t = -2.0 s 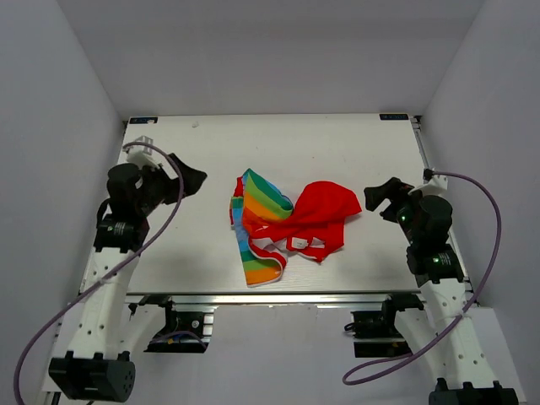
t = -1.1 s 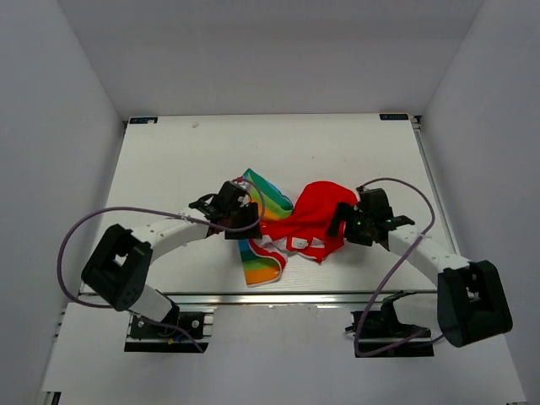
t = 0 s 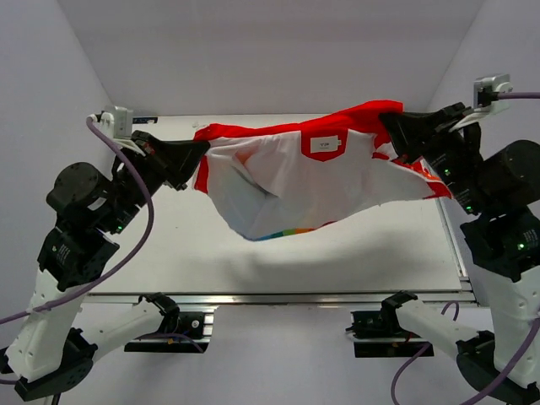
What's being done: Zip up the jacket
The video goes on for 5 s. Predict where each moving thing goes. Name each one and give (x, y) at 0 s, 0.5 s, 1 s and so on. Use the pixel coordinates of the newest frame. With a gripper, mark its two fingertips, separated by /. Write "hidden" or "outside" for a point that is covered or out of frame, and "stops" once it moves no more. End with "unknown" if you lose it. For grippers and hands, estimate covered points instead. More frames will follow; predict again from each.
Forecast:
red, white and rainbow hooded jacket: (307, 169) (284, 202) (280, 190) (280, 190) (280, 190) (282, 190) (282, 189) (271, 188) (277, 196) stops
robot's left gripper: (206, 138)/(206, 138) (228, 153)/(228, 153) (199, 181)/(225, 172) (190, 255)/(214, 242) (211, 242)/(224, 234) (219, 239)/(219, 239) (206, 224)/(206, 224) (198, 191)/(198, 191) (286, 186)/(286, 186) (214, 236)/(241, 229) (188, 257)/(210, 241)
robot's right gripper: (382, 110)/(382, 110) (331, 130)/(331, 130) (329, 156)/(354, 160) (344, 239)/(368, 247) (338, 232)/(358, 239) (345, 234)/(345, 234) (362, 211)/(362, 211) (312, 246)/(312, 246) (349, 236)/(349, 236) (334, 241)/(334, 241) (298, 252)/(308, 249)

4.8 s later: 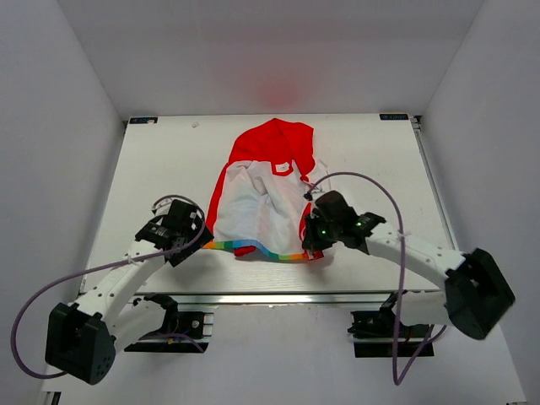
red, white and rainbow hooded jacket: (273, 194) (274, 195) (275, 195) (279, 195) (287, 204) (290, 218) (289, 219) (285, 199) (284, 194) stops
robot's left gripper: (185, 256)/(207, 240) (195, 254)/(213, 241) (202, 239)/(202, 239) (201, 204)/(201, 204) (311, 257)/(311, 257) (283, 271)/(306, 288) (268, 231)/(291, 232) (255, 199)/(276, 195) (240, 190)/(262, 186) (224, 217)/(246, 212) (237, 217)/(258, 214)
robot's right gripper: (304, 246)/(304, 246) (297, 246)/(319, 240) (319, 229)/(344, 227) (329, 231)/(355, 231) (342, 231)/(368, 236) (332, 243)/(357, 243) (319, 253)/(342, 252) (307, 230)/(330, 229) (296, 232)/(318, 224) (311, 251)/(322, 249) (313, 245)/(314, 245)

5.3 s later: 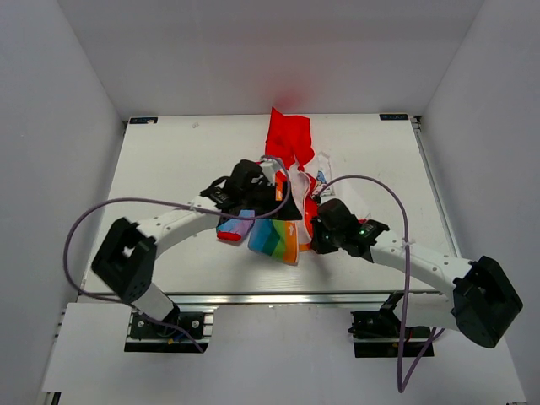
robot's left gripper: (281, 214)/(300, 216) (300, 231)/(312, 231) (313, 227)/(313, 227) (315, 228)/(315, 228) (315, 230)/(315, 230) (315, 231)/(315, 231) (304, 233)/(316, 233) (268, 241)/(291, 244) (269, 254)/(287, 258) (268, 260)/(288, 266) (264, 264)/(288, 271)
robot's right gripper: (312, 246)/(313, 245) (310, 252)/(311, 252) (304, 252)/(318, 251) (306, 253)/(320, 252) (306, 250)/(319, 250) (309, 251)/(313, 251) (313, 249)/(313, 249) (318, 255)/(318, 255) (321, 256)/(321, 256) (325, 257)/(325, 257) (327, 259)/(327, 259)

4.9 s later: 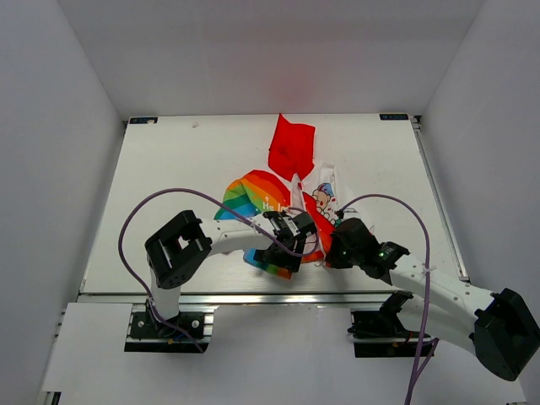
robot's left gripper: (265, 263)/(288, 270) (265, 267)/(288, 273) (279, 274)/(280, 274) (274, 273)/(274, 273) (268, 268)/(268, 268) (289, 218)/(289, 218) (288, 207)/(288, 207) (286, 213)/(286, 213) stops
robot's right gripper: (327, 259)/(327, 259) (327, 259)/(327, 259) (328, 258)/(328, 258) (328, 257)/(328, 257) (321, 250)/(321, 250) (302, 240)/(302, 240) (304, 225)/(304, 225) stops

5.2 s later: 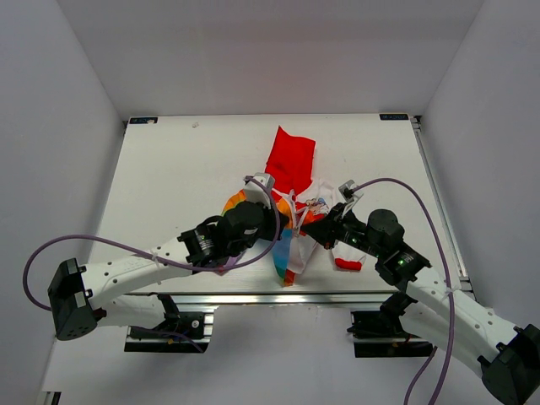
robot's left gripper: (287, 217)/(287, 217) (290, 220)/(290, 220) (291, 226)/(291, 226) (282, 228)/(294, 232) (280, 229)/(285, 230) (281, 234)/(292, 237) (288, 234)/(292, 235) (291, 236)/(291, 236) (288, 235)/(288, 235) (291, 239)/(291, 239) (291, 240)/(291, 240)
robot's right gripper: (301, 226)/(301, 226) (301, 225)/(301, 225) (302, 223)/(302, 223) (298, 226)/(298, 226) (295, 236)/(295, 236) (296, 233)/(296, 233) stops

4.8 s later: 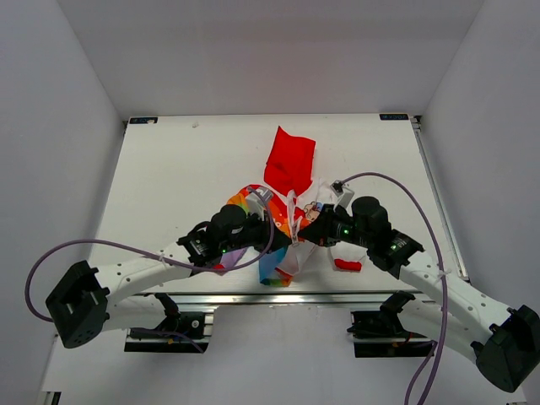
robot's left gripper: (291, 241)/(291, 241) (292, 247)/(292, 247) (294, 244)/(294, 244) (296, 241)/(296, 241) (297, 241)/(297, 241) (295, 238)/(295, 238) (295, 238)/(295, 238) (296, 237)/(296, 237) (291, 243)/(291, 243) (289, 247)/(289, 247) (285, 259)/(285, 259)
robot's right gripper: (299, 231)/(299, 231) (296, 236)/(306, 235) (304, 249)/(316, 245) (296, 255)/(304, 250) (294, 249)/(299, 246) (295, 250)/(298, 248) (296, 247)/(298, 246) (295, 245)/(295, 245) (295, 247)/(295, 247) (289, 241)/(289, 241) (284, 227)/(284, 227)

